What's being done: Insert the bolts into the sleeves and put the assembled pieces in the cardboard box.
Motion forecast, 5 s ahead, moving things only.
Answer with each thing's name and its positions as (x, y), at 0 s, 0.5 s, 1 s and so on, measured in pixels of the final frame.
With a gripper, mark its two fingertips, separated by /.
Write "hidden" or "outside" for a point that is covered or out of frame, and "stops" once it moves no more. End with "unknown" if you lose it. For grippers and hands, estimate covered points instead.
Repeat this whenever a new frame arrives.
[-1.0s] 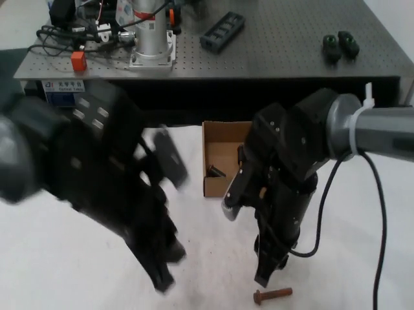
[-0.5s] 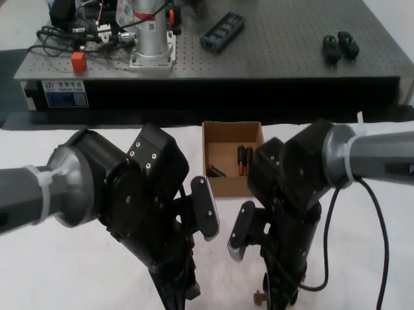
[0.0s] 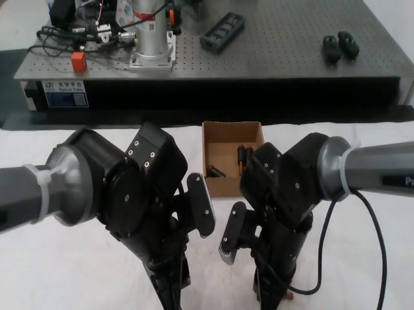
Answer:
rusty bolt: (273, 293) (277, 275) (290, 250) (296, 236) (294, 236) (268, 197) (261, 150) (256, 125) (254, 130) hidden (229, 136)
black sleeve: hidden hidden hidden hidden hidden (223, 244) (237, 203) (246, 176) (245, 171) (230, 145) (229, 129)
left gripper: (175, 309)/(184, 284) (179, 309)/(195, 298) (183, 309)/(192, 309) (182, 309)/(190, 309) (188, 306)/(193, 305) (225, 251)/(227, 241) (240, 208)/(240, 198) (251, 180)/(248, 170) (249, 175)/(247, 166) (230, 147)/(233, 141) (225, 129)/(235, 128)
right gripper: (268, 307)/(276, 292) (263, 299)/(272, 283) (275, 262)/(285, 249) (282, 243)/(291, 231) (281, 241)/(290, 230) (261, 189)/(267, 181) (257, 141)/(263, 135) (253, 116)/(259, 110) (247, 128)/(254, 122) (280, 154)/(284, 147) (345, 191)/(347, 184)

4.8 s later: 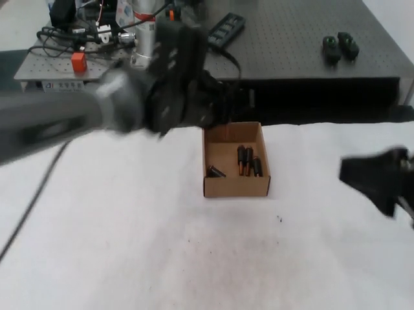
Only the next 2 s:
rusty bolt: (227, 124) (232, 155) (228, 165) (224, 166) (223, 166)
black sleeve: (228, 116) (232, 147) (226, 162) (223, 163) (221, 164)
left gripper: (223, 118)/(233, 116) (227, 147)/(237, 146) (221, 151)/(242, 147) (181, 154)/(186, 149) (84, 210)/(81, 203)
right gripper: (342, 172)/(344, 165) (350, 220)/(352, 212) (354, 227)/(356, 219) (391, 236)/(393, 227) (392, 263)/(395, 254)

